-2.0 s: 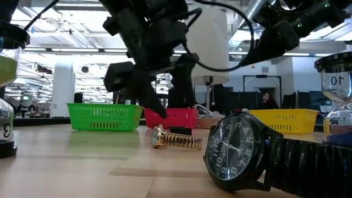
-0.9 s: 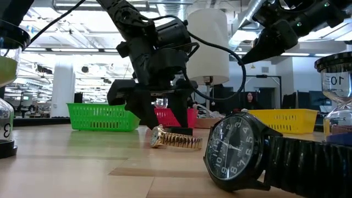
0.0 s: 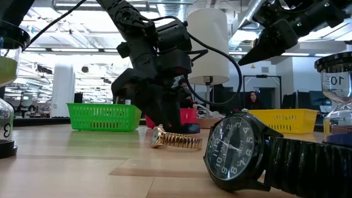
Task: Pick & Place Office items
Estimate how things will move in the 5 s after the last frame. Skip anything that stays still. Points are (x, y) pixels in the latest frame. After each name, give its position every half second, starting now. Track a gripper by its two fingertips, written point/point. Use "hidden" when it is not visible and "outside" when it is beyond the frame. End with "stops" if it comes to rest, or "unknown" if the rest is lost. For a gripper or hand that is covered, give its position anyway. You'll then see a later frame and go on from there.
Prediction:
small black rectangular device: (186, 129) (186, 129) (170, 91) (133, 82) hidden hidden hidden hidden hidden hidden hidden
robot's left gripper: (176, 131)/(166, 131) (176, 131)/(166, 131) (166, 94)/(158, 94) (128, 66)/(124, 65) (96, 106)/(91, 107) (96, 109)/(91, 110) (90, 114)/(85, 116) (88, 117)/(83, 119) (89, 117)/(84, 119) (93, 116)/(85, 119) (113, 88)/(109, 87)

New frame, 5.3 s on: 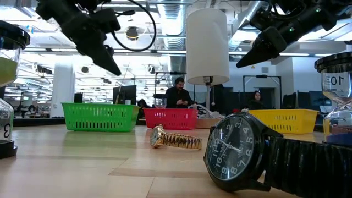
hourglass with yellow-green sand: (4, 90) (4, 90) (4, 90) (4, 90) (4, 90) (3, 91) (3, 91) (7, 91) (9, 91) stops
robot's left gripper: (119, 74)/(114, 69) (118, 57)/(107, 47) (113, 31)/(89, 12) outside (69, 41)/outside (38, 32)/outside (44, 65)/outside (55, 66)/outside (63, 66)/outside stops

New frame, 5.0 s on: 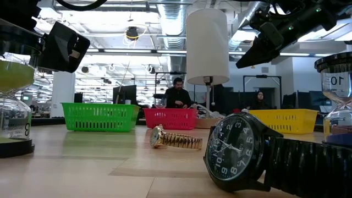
hourglass with yellow-green sand: (12, 91) (15, 92) (26, 93) (68, 97) (109, 97) (142, 80) (175, 63) (179, 81) (176, 98) (174, 104) (177, 107)
robot's left gripper: (64, 66)/outside (64, 66)/outside (71, 65)/(19, 47) (97, 64)/(60, 51) (135, 71)/(117, 65) (162, 69)/(153, 62) (185, 44)/(183, 39) (186, 67)/(186, 66) (181, 86)/(182, 85) (179, 91)/(180, 90) (179, 91)/(180, 90)
robot's right gripper: (236, 66)/(236, 67) (236, 66)/(236, 67) (236, 66)/(236, 67) (236, 66)/(236, 67) (236, 66)/(236, 67) (236, 66)/(236, 67) (235, 65)/(236, 66) (234, 71)/(234, 71) (224, 85)/(225, 85) stops

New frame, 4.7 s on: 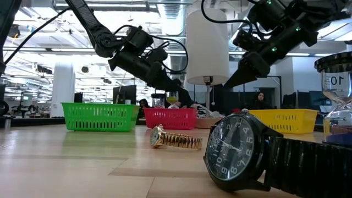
hourglass with yellow-green sand: (173, 105) (180, 108) (183, 109) stops
watch with pink strap: (333, 131) (333, 131) (333, 131) (333, 131) (333, 131) (333, 131) (333, 131) (332, 130) (332, 130) (321, 114) (295, 89)
robot's left gripper: (179, 91)/(180, 90) (178, 91)/(180, 90) (179, 91)/(180, 90) (184, 61)/(185, 59) (187, 42)/(186, 37) stops
robot's right gripper: (224, 88)/(224, 87) (224, 88)/(224, 87) (223, 88)/(224, 87) (223, 88)/(224, 88) (217, 79)/(219, 80) (235, 80)/(235, 82) (304, 106)/(309, 107) (347, 135)/(346, 131) (349, 145)/(347, 142) (322, 114)/(322, 114) (274, 72)/(274, 72)

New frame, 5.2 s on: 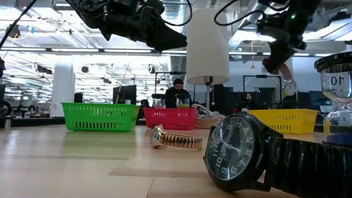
watch with pink strap: (285, 81) (289, 99) (286, 107) (284, 111) hidden hidden hidden hidden hidden hidden hidden
robot's left gripper: (187, 44)/(186, 40) (187, 44)/(186, 40) (187, 45)/(186, 40) (187, 44)/(186, 40) (187, 44)/(186, 40) (186, 47)/(186, 40) (188, 41)/(186, 34) (189, 31)/(185, 22) (189, 32)/(185, 22) (190, 31)/(185, 22) (191, 25)/(185, 21)
robot's right gripper: (269, 72)/(269, 72) (272, 97)/(272, 97) (278, 112)/(279, 111) (277, 112)/(280, 110) (269, 90)/(269, 90) (254, 36)/(243, 44) (233, 64)/(228, 68) (218, 70)/(216, 74) (234, 62)/(235, 71) (296, 52)/(301, 64) outside

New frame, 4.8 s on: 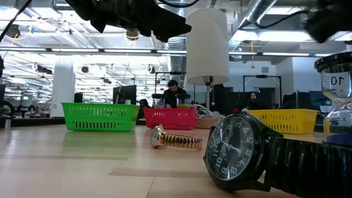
robot's left gripper: (190, 28)/(185, 22) (196, 1)/outside outside outside outside outside outside outside outside stops

